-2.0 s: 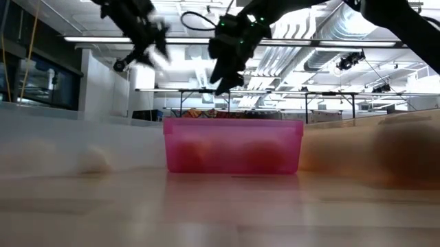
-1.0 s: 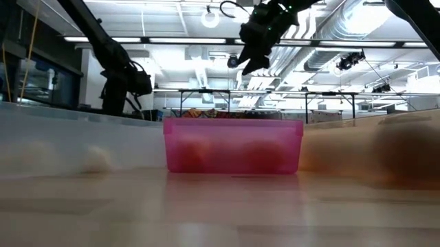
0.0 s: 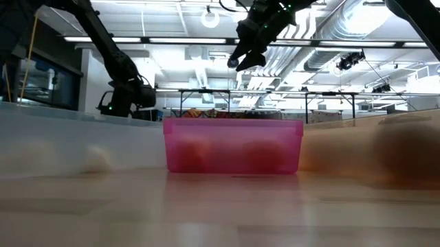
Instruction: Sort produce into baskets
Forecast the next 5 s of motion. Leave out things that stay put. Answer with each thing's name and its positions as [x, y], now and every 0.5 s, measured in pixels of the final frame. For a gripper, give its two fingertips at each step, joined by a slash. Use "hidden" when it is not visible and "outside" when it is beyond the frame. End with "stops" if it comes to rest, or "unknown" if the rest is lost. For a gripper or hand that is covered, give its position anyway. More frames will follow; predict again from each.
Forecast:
pale beige produce piece: hidden hidden hidden hidden hidden [145, 74] [74, 80] hidden hidden hidden hidden
robot's left gripper: [103, 148]/[116, 148] [108, 149]/[122, 149] [113, 138]/[126, 138] [110, 153]/[124, 152] [121, 152]/[130, 152] [153, 85]/[160, 81] [99, 93]/[98, 84] [92, 104]/[83, 90] [99, 97]/[95, 84] [103, 98]/[112, 82] [107, 98]/[118, 82]
robot's right gripper: [232, 60]/[237, 70] [232, 60]/[237, 70] [232, 61]/[237, 71] [231, 60]/[237, 70] [231, 60]/[237, 70] [241, 64]/[245, 75] [249, 53]/[255, 70] [268, 58]/[279, 64] [341, 101]/[365, 97] [355, 141]/[380, 142] [363, 159]/[382, 159]

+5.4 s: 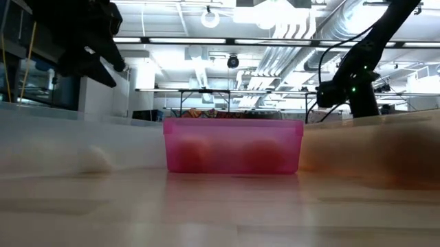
robot's left gripper: [115, 87]/[123, 71] [128, 22]/[135, 7] [122, 13]/outside [123, 6]/outside outside [127, 17]/outside [112, 68]/[109, 46] [112, 67]/[110, 52] stops
robot's right gripper: [375, 156]/[381, 155] [289, 112]/[294, 115] [176, 73]/[179, 80] [111, 75]/[129, 96] [222, 50]/[236, 70] [293, 30]/[303, 56] [305, 36]/[316, 63] [343, 60]/[350, 80] [369, 64]/[374, 73] [298, 81]/[301, 91] [328, 74]/[327, 76]

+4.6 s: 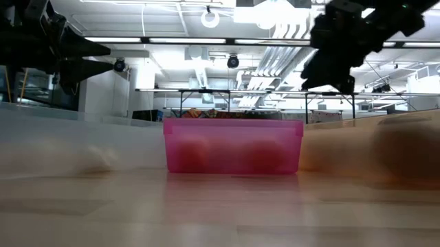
robot's right gripper: [300, 80]/[302, 88] [329, 72]/[329, 73] [335, 94]/[335, 94] [339, 105]/[339, 105] stops

